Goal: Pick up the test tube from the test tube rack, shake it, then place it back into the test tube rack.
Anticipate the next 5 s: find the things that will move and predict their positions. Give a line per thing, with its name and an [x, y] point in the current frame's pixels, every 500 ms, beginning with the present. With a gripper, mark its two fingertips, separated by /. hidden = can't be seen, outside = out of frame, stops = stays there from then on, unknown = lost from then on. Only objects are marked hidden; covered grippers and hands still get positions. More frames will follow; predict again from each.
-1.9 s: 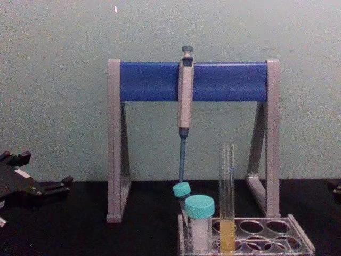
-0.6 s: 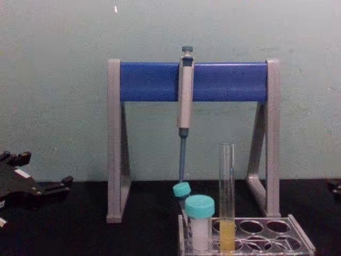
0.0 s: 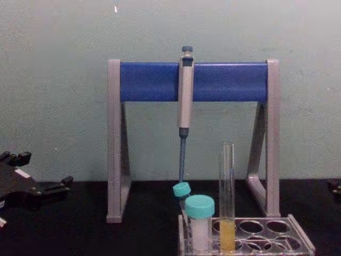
robot's right gripper: [331, 183]/outside [331, 183]/outside [332, 190]/outside [298, 197]/[339, 177] [238, 203]/[276, 183] [208, 190]/[245, 171] [194, 185]/[230, 168] [194, 185]/[231, 168] [201, 181]/[224, 171] [210, 178]/[219, 174] [211, 173]/[219, 169]

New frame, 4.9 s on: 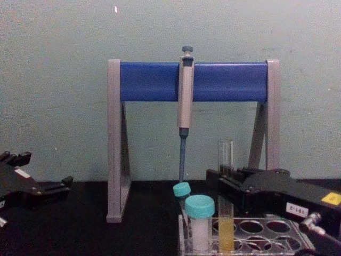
glass test tube with yellow liquid: [226, 205] [232, 190] [238, 153] [241, 125] [249, 119] [266, 128] [254, 135] [248, 130] [267, 128] [266, 130] [251, 132]
robot's right gripper: [211, 176]/[219, 172] [215, 165]/[223, 161] [225, 118]/[234, 115] [230, 82]/[239, 79] [230, 85]/[238, 83] [261, 88]/[270, 85] [238, 100]/[247, 98] [236, 94]/[245, 92] [251, 91]/[260, 89] [268, 102]/[277, 99] [233, 105]/[242, 103]

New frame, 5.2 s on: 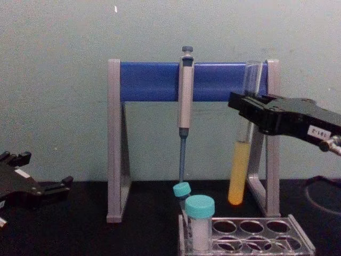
glass test tube with yellow liquid: [245, 133] [253, 131] [260, 132] [265, 139] [269, 145] [255, 137] [257, 134] [257, 133] [257, 138] [252, 148] [243, 159]
robot's right gripper: [233, 97]/[242, 95] [247, 95]/[256, 94] [248, 94]/[257, 92] [271, 94]/[280, 92] [258, 105]/[267, 103] [238, 101]/[247, 99] [247, 99]/[256, 97] [247, 98]/[256, 96] [246, 101]/[254, 99] [240, 110]/[248, 107] [231, 119]/[238, 116]

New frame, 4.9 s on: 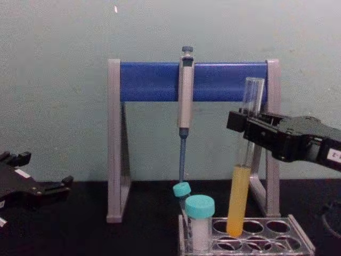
glass test tube with yellow liquid: [245, 157] [239, 167] [236, 179] [234, 191] [232, 202] [231, 207] [230, 210] [229, 210] [225, 208] stops
robot's right gripper: [232, 117]/[240, 114] [227, 128]/[234, 125] [222, 142]/[230, 139] [219, 157]/[227, 153] [217, 170]/[225, 166] [217, 179]/[225, 175] [216, 182]/[224, 178] [215, 182]/[224, 177] [205, 187]/[230, 172] [202, 190]/[235, 171] [219, 130]/[255, 115]

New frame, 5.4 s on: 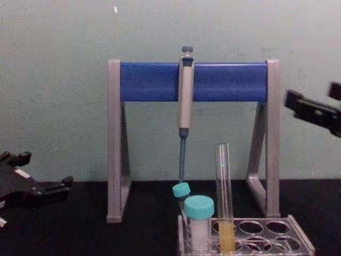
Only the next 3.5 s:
robot's right gripper: [287, 96]/[331, 86] [319, 184]/outside [315, 232]/outside stops

